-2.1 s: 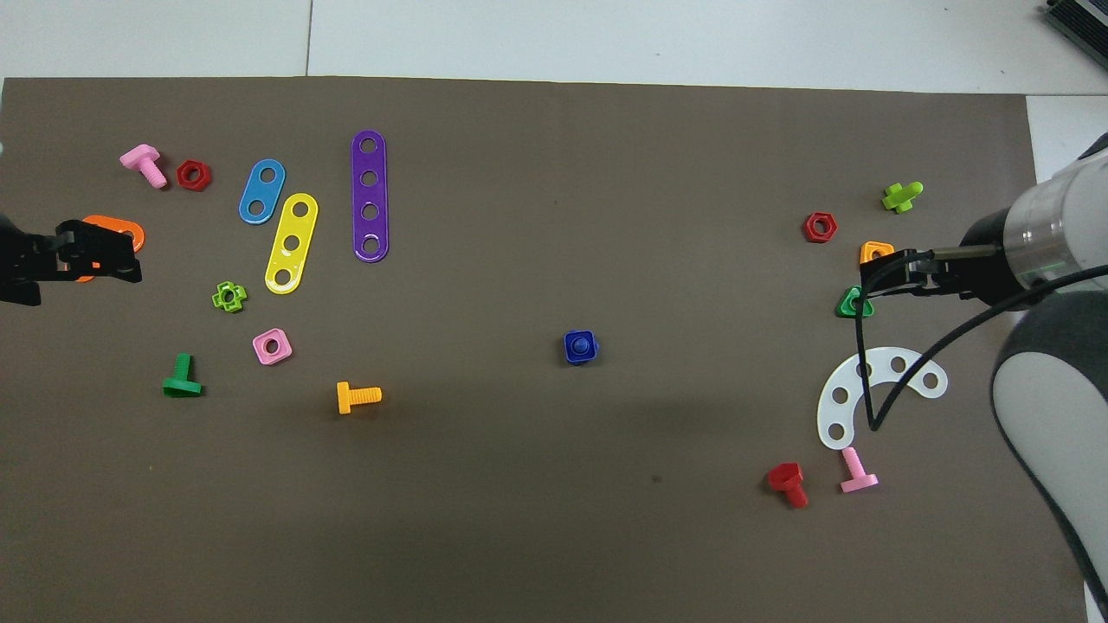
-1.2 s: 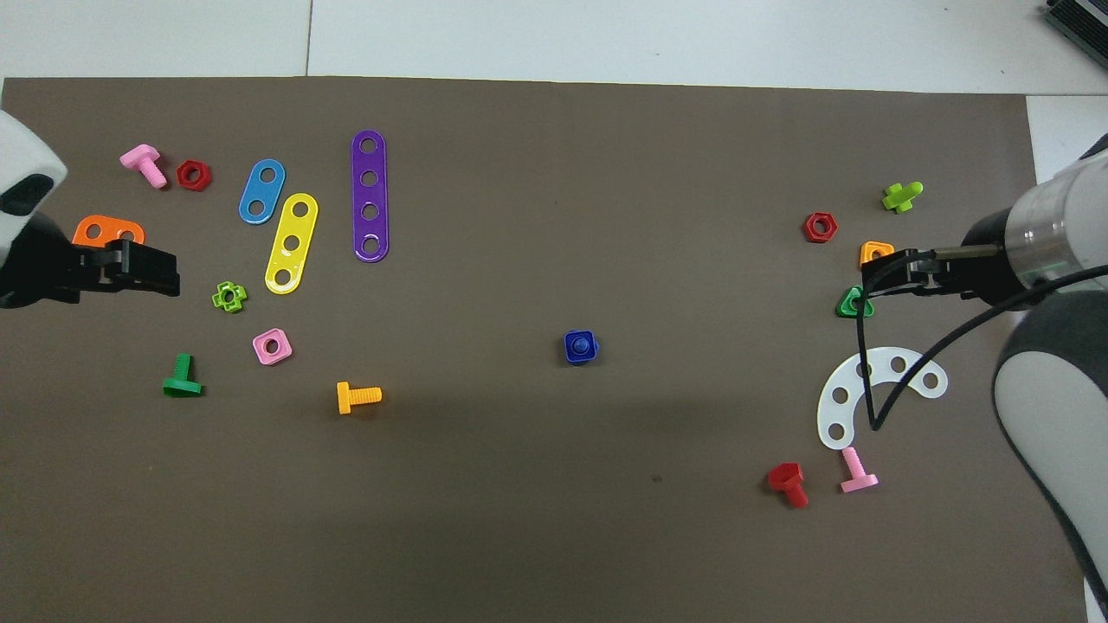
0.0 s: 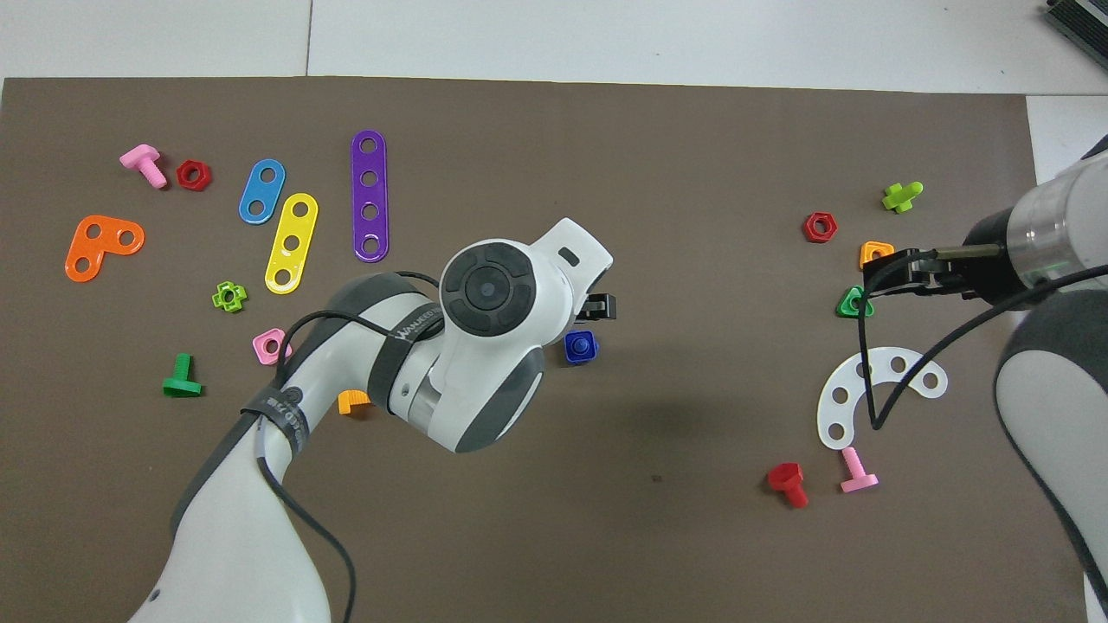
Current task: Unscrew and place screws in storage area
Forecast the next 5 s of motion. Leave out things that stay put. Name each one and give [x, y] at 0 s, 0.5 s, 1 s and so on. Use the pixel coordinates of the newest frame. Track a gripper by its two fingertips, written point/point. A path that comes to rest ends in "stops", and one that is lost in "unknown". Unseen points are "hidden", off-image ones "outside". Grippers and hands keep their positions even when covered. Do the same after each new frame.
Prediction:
blue square nut: [580, 346] hidden hidden hidden hidden hidden hidden hidden [361, 271] [339, 302] [343, 311]
robot's left gripper: [590, 305]/[525, 309] [603, 329]/[546, 328] [605, 337]/[552, 334] [605, 340]/[557, 337] [599, 343]/[561, 340] [594, 343]/[564, 341] [598, 335]/[566, 335] [490, 264]/[456, 268] [348, 254]/[317, 254] [353, 301]/[320, 300] [333, 294]/[273, 293]
robot's right gripper: [962, 287]/[871, 287] [962, 287]/[871, 287] [962, 287]/[872, 287] [962, 287]/[872, 287] [962, 287]/[872, 287] [962, 287]/[872, 287] [963, 288]/[872, 287] [948, 284]/[859, 285] [784, 296]/[703, 296] [639, 315]/[570, 312] [611, 329]/[549, 327]

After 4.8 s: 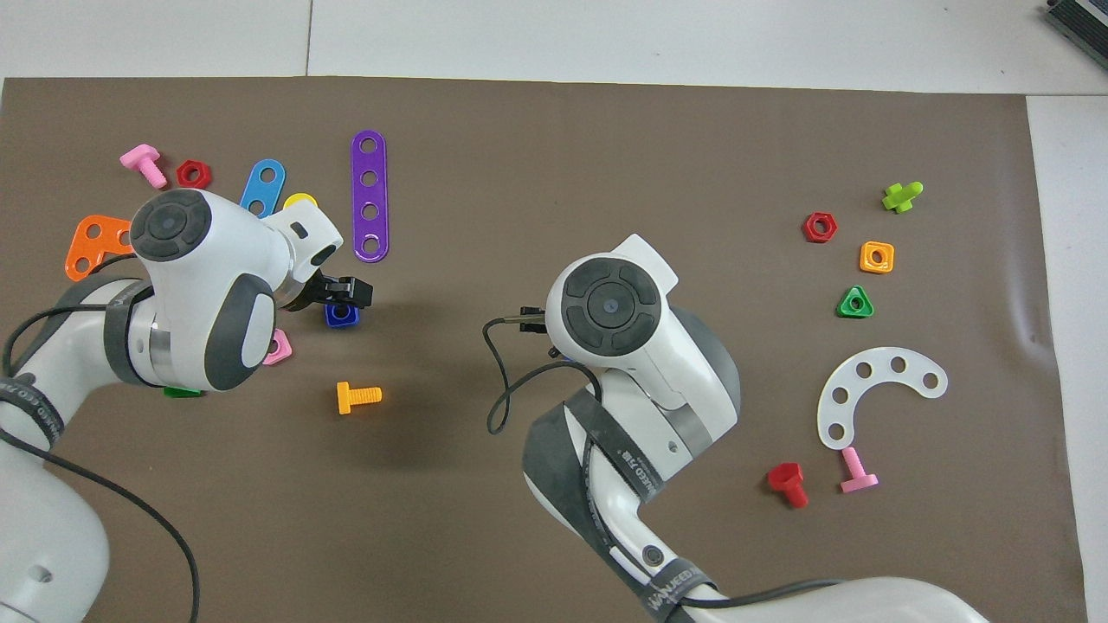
blue triangle-head screw: hidden hidden hidden hidden [675, 299] [767, 306] [783, 313] stops
robot's left gripper: [359, 297]/[301, 295] [257, 293]/[190, 294] [173, 321]/[89, 324] [119, 293]/[19, 294] [121, 271]/[22, 273] [124, 270]/[26, 272] [126, 269]/[28, 270] [127, 269]/[29, 270] [126, 269]/[28, 271] [113, 269]/[16, 273] [114, 269]/[16, 273]
robot's right gripper: [613, 324]/[548, 322] [600, 340]/[547, 340] [594, 349]/[564, 349] [587, 347]/[574, 347] [673, 305]/[659, 304] [787, 305]/[774, 304] [801, 315]/[788, 313] [809, 319]/[785, 316] [852, 299]/[786, 291] [932, 272]/[848, 261] [989, 271]/[896, 263]

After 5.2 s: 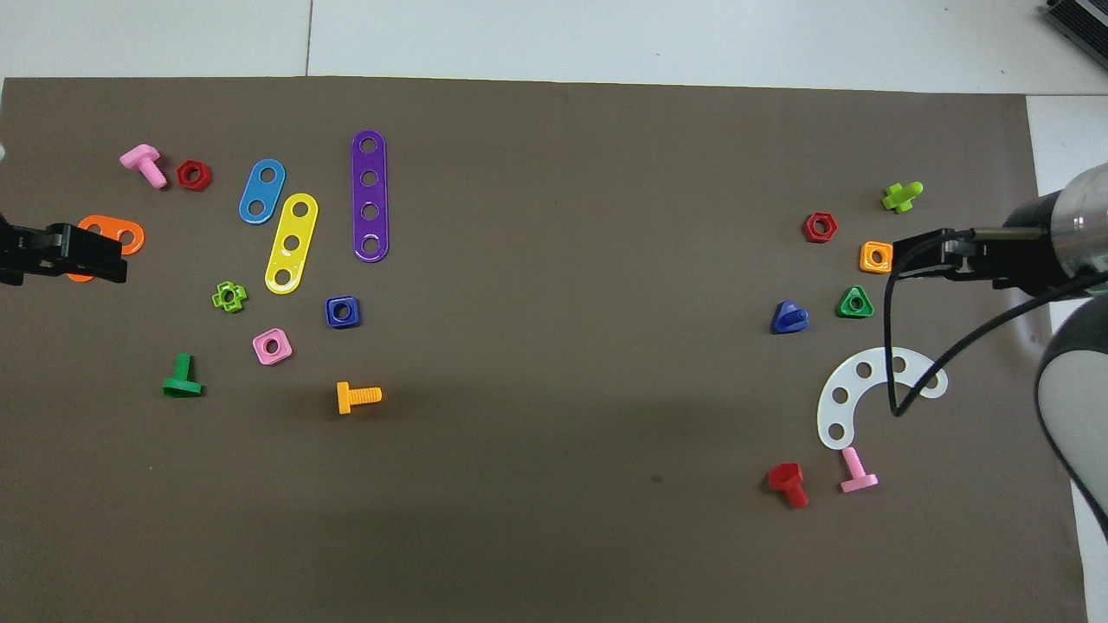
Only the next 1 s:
robot's right gripper: [994, 276]/[899, 269] [984, 276]/[889, 270] [969, 275]/[874, 271]

